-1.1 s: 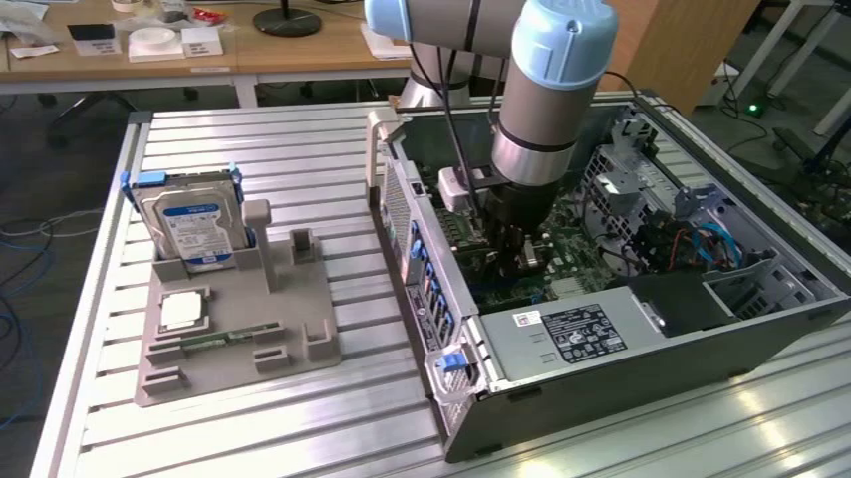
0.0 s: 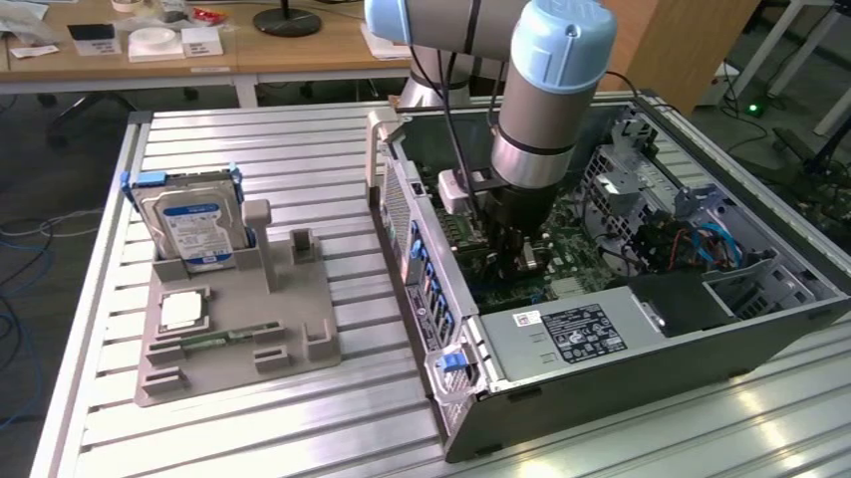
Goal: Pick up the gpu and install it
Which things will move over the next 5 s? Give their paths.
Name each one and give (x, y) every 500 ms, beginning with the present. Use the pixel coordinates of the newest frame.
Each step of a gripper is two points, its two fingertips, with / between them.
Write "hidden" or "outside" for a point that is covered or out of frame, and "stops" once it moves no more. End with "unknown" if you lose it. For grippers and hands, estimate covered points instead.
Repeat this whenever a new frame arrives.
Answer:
gripper: (493, 270)/(498, 282) (493, 270)/(498, 282) (493, 270)/(498, 282) (492, 271)/(497, 283) (492, 273)/(497, 284) (492, 273)/(496, 284) (491, 273)/(496, 284) (491, 270)/(498, 285) (494, 262)/(500, 278) (497, 251)/(505, 267) (501, 243)/(508, 258)

